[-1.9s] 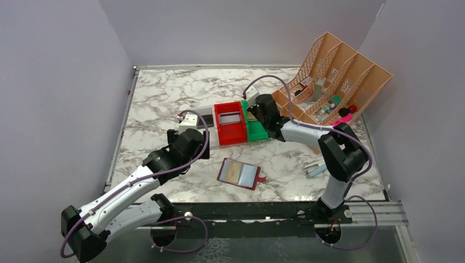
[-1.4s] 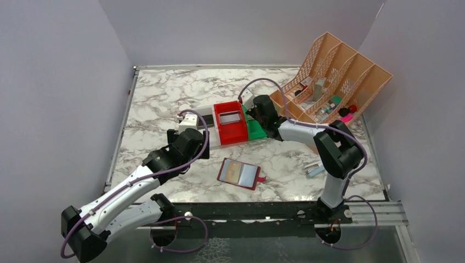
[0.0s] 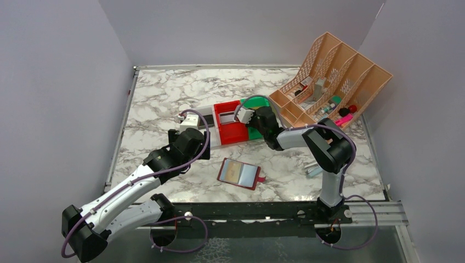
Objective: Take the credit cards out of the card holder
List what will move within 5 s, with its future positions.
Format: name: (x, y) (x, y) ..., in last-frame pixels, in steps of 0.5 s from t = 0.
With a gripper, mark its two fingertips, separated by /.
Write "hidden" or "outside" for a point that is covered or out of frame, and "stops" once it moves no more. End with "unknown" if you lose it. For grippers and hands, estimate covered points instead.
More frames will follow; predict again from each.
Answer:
robot's left gripper: (184, 145)/(206, 147) (184, 145)/(207, 147) (185, 146)/(207, 148) (182, 144)/(205, 145) (180, 143)/(203, 143) (180, 143)/(203, 143) (181, 143)/(204, 144) (197, 151)/(217, 152) (218, 163)/(235, 165) (224, 166)/(240, 167) (229, 170)/(243, 172)
robot's right gripper: (254, 112)/(256, 110) (254, 113)/(256, 109) (253, 106)/(263, 101) (233, 158)/(243, 157) (228, 171)/(240, 170) (230, 170)/(236, 170) (233, 170)/(233, 170) (233, 171)/(233, 171) (238, 172)/(238, 172) (240, 172)/(240, 172) (242, 172)/(242, 172)

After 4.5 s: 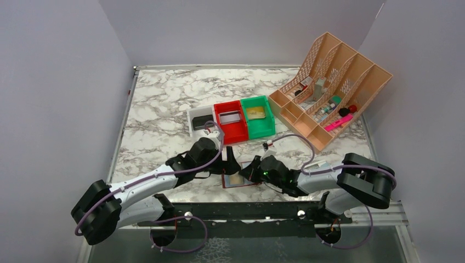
gold card with black stripe: (235, 175) (238, 175) (240, 175) (241, 175) (248, 175) stops
robot's left gripper: (226, 167)/(241, 168) (230, 172)/(244, 174) (238, 173)/(250, 175) (245, 172)/(255, 174) (248, 170)/(259, 173) (237, 167)/(250, 169) (244, 170)/(255, 173) (244, 173)/(254, 174) (244, 174)/(251, 174) (245, 174)/(249, 174) (246, 176)/(249, 176)
robot's right gripper: (240, 172)/(240, 172) (242, 172)/(242, 172) (244, 172)/(244, 172) (250, 170)/(254, 171) (264, 164)/(268, 167) (256, 170)/(260, 170) (254, 171)/(257, 172) (254, 172)/(256, 172) stops

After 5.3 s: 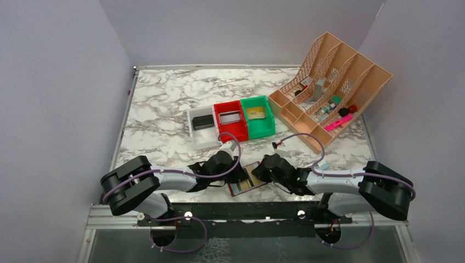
red card holder: (246, 179) (248, 179) (248, 179) (248, 179) (248, 178) (248, 177) (244, 175) (240, 173) stops
gold card with black stripe: (252, 176) (254, 176) (254, 176) (254, 176) (250, 175) (246, 175) (241, 169) (236, 163) (232, 157) (236, 159) (240, 162)
gold card with black stripe: (242, 181) (244, 181) (244, 181) (244, 181) hidden hidden hidden hidden (232, 169) stops
robot's left gripper: (247, 177)/(249, 177) (249, 176)/(251, 176) (247, 177)/(253, 177) (249, 176)/(252, 176) (249, 175)/(249, 175) (241, 174)/(241, 174) (233, 168)/(233, 168) (231, 166)/(231, 166) (229, 155)/(229, 155) (235, 162)/(235, 162) (236, 162)/(236, 162)
robot's right gripper: (253, 172)/(253, 172) (259, 173)/(263, 174) (257, 174)/(259, 175) (257, 175)/(259, 175) (257, 174)/(260, 175) (259, 174)/(263, 175) (252, 155)/(258, 155) (246, 159)/(253, 159) (242, 159)/(249, 158) (240, 161)/(244, 160) (242, 163)/(243, 162)

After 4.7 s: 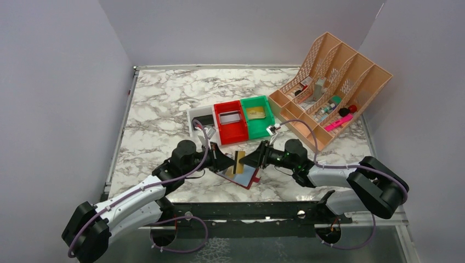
gold card with black stripe: (239, 162) (240, 162) (243, 160) (252, 152) (262, 143) (265, 130) (262, 123) (259, 116) stops
robot's left gripper: (236, 162)/(236, 162) (236, 161)/(236, 161) (228, 159)/(237, 160) (208, 146)/(227, 146) (191, 143)/(213, 143) (187, 144)/(209, 146) stops
robot's right gripper: (240, 161)/(242, 160) (242, 163)/(242, 163) (243, 163)/(243, 163) (254, 153)/(254, 153) (265, 146)/(265, 146) (266, 131)/(266, 131) (256, 109)/(256, 109) (253, 109)/(254, 109) (259, 108)/(259, 108) (257, 111)/(258, 110) (256, 114)/(257, 112)

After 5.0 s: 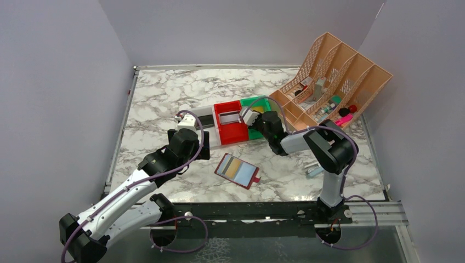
red card holder: (237, 171) (237, 171) (237, 171) (237, 171) (237, 171) (237, 171) (237, 171) (239, 171) (244, 174) (248, 176) (249, 175)
gold card with black stripe: (232, 168) (232, 168) (232, 168) (232, 168) (232, 168) (232, 168) (233, 168) (235, 169) (240, 172) (243, 176) (244, 175)
robot's left gripper: (186, 144)/(208, 146) (186, 145)/(208, 146) (186, 145)/(208, 147) (187, 145)/(209, 147) (187, 145)/(209, 147) (196, 150)/(217, 153) (211, 159)/(229, 161) (220, 171)/(235, 175) (231, 183)/(242, 187) (226, 175)/(239, 179) (227, 174)/(238, 176)
robot's right gripper: (256, 114)/(257, 112) (257, 115)/(260, 110) (258, 114)/(262, 109) (257, 101)/(264, 99) (237, 152)/(242, 151) (234, 170)/(239, 169) (246, 169)/(251, 169) (250, 168)/(254, 167) (251, 164)/(257, 163) (249, 170)/(255, 170) (245, 173)/(250, 173)

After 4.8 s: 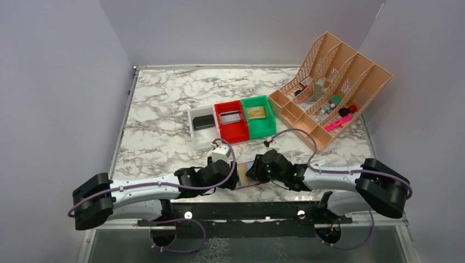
robot's left gripper: (225, 175)/(238, 178) (234, 175)/(239, 176) (237, 176)/(240, 176) (236, 176)/(238, 177) (233, 177)/(236, 178) (242, 178)/(244, 178) stops

